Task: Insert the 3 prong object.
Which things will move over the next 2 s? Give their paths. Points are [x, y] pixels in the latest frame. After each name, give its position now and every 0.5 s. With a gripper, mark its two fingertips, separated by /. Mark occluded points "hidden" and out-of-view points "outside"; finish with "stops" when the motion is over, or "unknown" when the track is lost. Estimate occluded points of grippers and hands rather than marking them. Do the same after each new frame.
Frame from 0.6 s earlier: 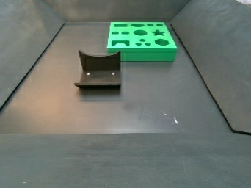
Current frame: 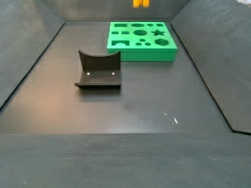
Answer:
orange three-prong object: [141, 3] [141, 11] [142, 17] [145, 24] [146, 24]
robot gripper: outside [129, 8]/[154, 9] [130, 16]/[155, 17] [133, 24]/[157, 25] [135, 24]/[158, 25]

